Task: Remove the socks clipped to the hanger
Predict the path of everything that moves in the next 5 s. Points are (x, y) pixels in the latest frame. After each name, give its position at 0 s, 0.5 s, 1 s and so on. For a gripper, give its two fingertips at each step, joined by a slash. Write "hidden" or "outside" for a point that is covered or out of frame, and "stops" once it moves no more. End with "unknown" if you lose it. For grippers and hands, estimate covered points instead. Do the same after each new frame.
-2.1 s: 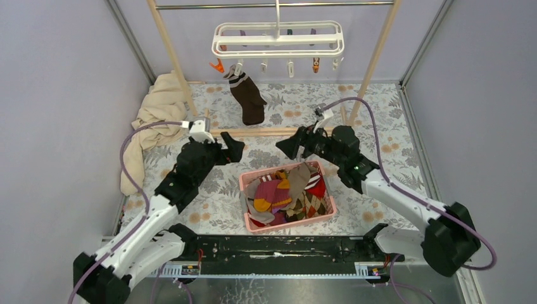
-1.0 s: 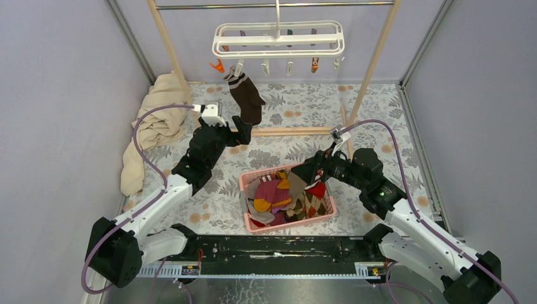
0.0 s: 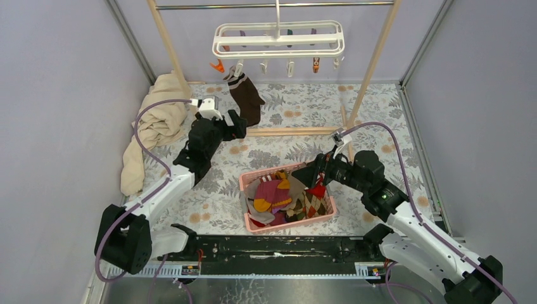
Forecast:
brown sock with striped cuff: (247, 97) (247, 97) (247, 97) (248, 98) (249, 99) (250, 99) (250, 98) (242, 103) (233, 109) stops
robot's left gripper: (225, 121)/(247, 120) (231, 123)/(252, 121) (245, 115)/(264, 115) (245, 111)/(260, 112) (246, 116)/(255, 117) (249, 117)/(261, 118) (256, 112)/(256, 112) (250, 113)/(250, 113) (237, 124)/(237, 124) (236, 129)/(236, 129) (243, 133)/(243, 133)
robot's right gripper: (292, 172)/(307, 165) (291, 176)/(306, 171) (289, 175)/(305, 171) (284, 139)/(300, 138) (267, 117)/(275, 120) (274, 129)/(281, 131) (283, 139)/(292, 139) (283, 121)/(295, 116) (266, 89)/(276, 85) (248, 73)/(253, 72) (241, 69)/(246, 69)

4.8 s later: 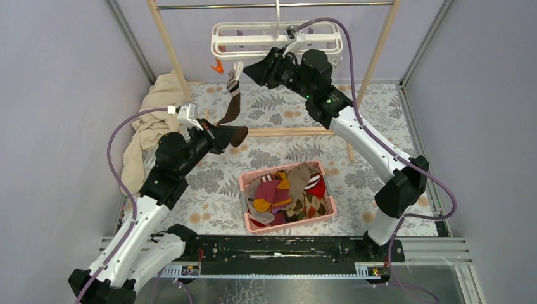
brown sock with striped cuff: (233, 110) (240, 114) (247, 117) (252, 119) (256, 119) (258, 116) (254, 114) (253, 114) (256, 118) (258, 121) (253, 114)
robot's left gripper: (238, 130)/(238, 130) (247, 136)/(247, 136) (250, 137)/(250, 137) (254, 139)/(254, 139) (263, 143)/(263, 143) (267, 139)/(267, 139) (258, 141)/(258, 141) (254, 143)/(254, 143) (258, 144)/(258, 144) (264, 149)/(266, 150) (257, 153)/(269, 156)
robot's right gripper: (243, 69)/(249, 68) (241, 70)/(247, 70) (266, 105)/(274, 104) (289, 139)/(301, 136) (293, 122)/(307, 119) (273, 85)/(291, 81) (248, 87)/(272, 80) (247, 84)/(272, 78) (279, 98)/(301, 97) (293, 121)/(311, 119) (290, 125)/(306, 125)

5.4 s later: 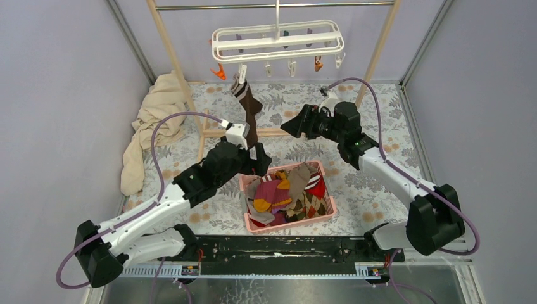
brown sock with striped cuff: (249, 109) (249, 107) (250, 105) (256, 105) (257, 105) (252, 104) (247, 104) (253, 104) (260, 103) (267, 102) (275, 102)
robot's left gripper: (249, 155)/(271, 160) (241, 158)/(264, 160) (232, 162)/(256, 162) (233, 162)/(256, 163) (233, 162)/(256, 163) (233, 162)/(257, 163) (232, 162)/(256, 162) (231, 162)/(255, 162) (230, 161)/(254, 161) (234, 140)/(258, 142) (231, 109)/(258, 112)
robot's right gripper: (282, 126)/(294, 126) (274, 121)/(284, 117) (271, 118)/(281, 113) (266, 116)/(275, 111) (264, 109)/(274, 103) (249, 119)/(254, 111) (247, 118)/(256, 108) (243, 120)/(246, 112) (252, 123)/(252, 123) (268, 118)/(268, 118) (279, 115)/(279, 115)

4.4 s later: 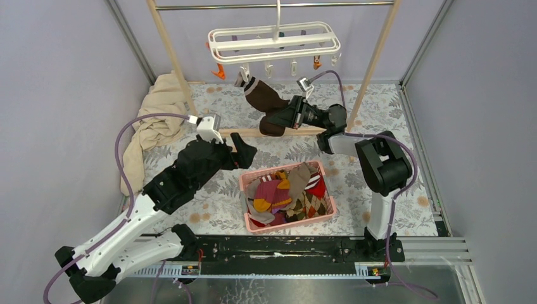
brown sock with striped cuff: (265, 102) (274, 102) (282, 101) (284, 105) (282, 109) (281, 111) (275, 109) (266, 111) (262, 109) (262, 111) (255, 116)
robot's left gripper: (234, 149)/(257, 150) (234, 115)/(260, 117) (228, 94)/(256, 93) (224, 89)/(252, 85) (228, 86)/(255, 84) (237, 88)/(261, 85) (234, 121)/(254, 118) (251, 142)/(265, 145) (260, 142)/(269, 149) (266, 147)/(266, 147) (259, 149)/(259, 149)
robot's right gripper: (266, 119)/(266, 119) (275, 115)/(275, 115) (297, 113)/(297, 113) (284, 126)/(284, 126) (283, 133)/(283, 133) (286, 127)/(286, 127) (278, 133)/(278, 133) (266, 133)/(266, 133) (258, 134)/(258, 134) (255, 133)/(255, 133) (252, 137)/(269, 127)

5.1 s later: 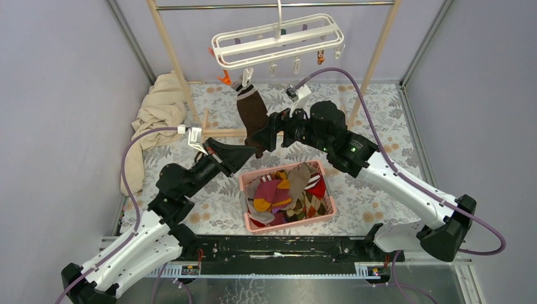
brown sock with striped cuff: (253, 118) (250, 119) (249, 121) (251, 124) (251, 124) (251, 124) (251, 124) (256, 170) (256, 168) (261, 173) (266, 195)
robot's left gripper: (257, 149)/(257, 149) (252, 151)/(252, 151) (250, 152)/(250, 152) (251, 154)/(251, 154) (252, 155)/(252, 155) (252, 155)/(252, 155) (252, 156)/(252, 156) (251, 156)/(251, 156) (256, 156)/(257, 156) (262, 163)/(262, 163) (271, 196)/(271, 196)
robot's right gripper: (253, 135)/(272, 125) (255, 113)/(274, 102) (242, 92)/(262, 85) (239, 78)/(258, 72) (241, 71)/(259, 67) (244, 68)/(258, 65) (243, 69)/(253, 66) (245, 67)/(248, 66) (253, 96)/(274, 91) (295, 131)/(317, 126) (299, 164)/(319, 158)

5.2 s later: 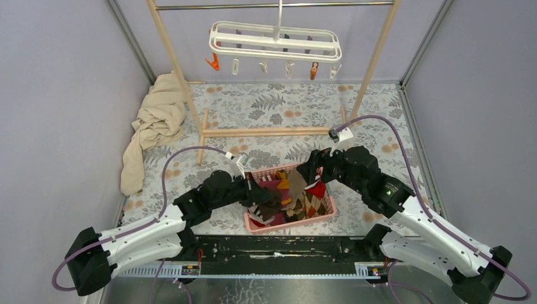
brown sock with striped cuff: (267, 202) (267, 202) (268, 202) (268, 202) (268, 201) (266, 199) (264, 178) (263, 165) (262, 165) (263, 163) (263, 161)
pink plastic basket: (287, 197) (287, 197) (287, 197) (287, 197) (287, 197) (286, 195) (281, 182) (280, 167) stops
pile of colourful socks: (287, 196) (287, 196) (287, 196) (287, 196) (287, 196) (286, 194) (281, 182) (280, 166) stops
robot's left gripper: (272, 198)/(273, 198) (271, 199)/(274, 199) (273, 189)/(286, 192) (259, 188)/(279, 193) (240, 185)/(260, 187) (235, 188)/(256, 189) (235, 189)/(255, 190) (236, 190)/(257, 191) (232, 186)/(254, 187) (214, 170)/(238, 168) (213, 162)/(237, 159)
robot's right gripper: (298, 167)/(317, 161) (297, 175)/(315, 168) (296, 180)/(314, 173) (294, 183)/(314, 176) (280, 200)/(299, 191) (263, 201)/(284, 192) (258, 175)/(280, 173) (265, 167)/(286, 160) (280, 159)/(303, 154) (282, 161)/(304, 157) (286, 159)/(308, 154)

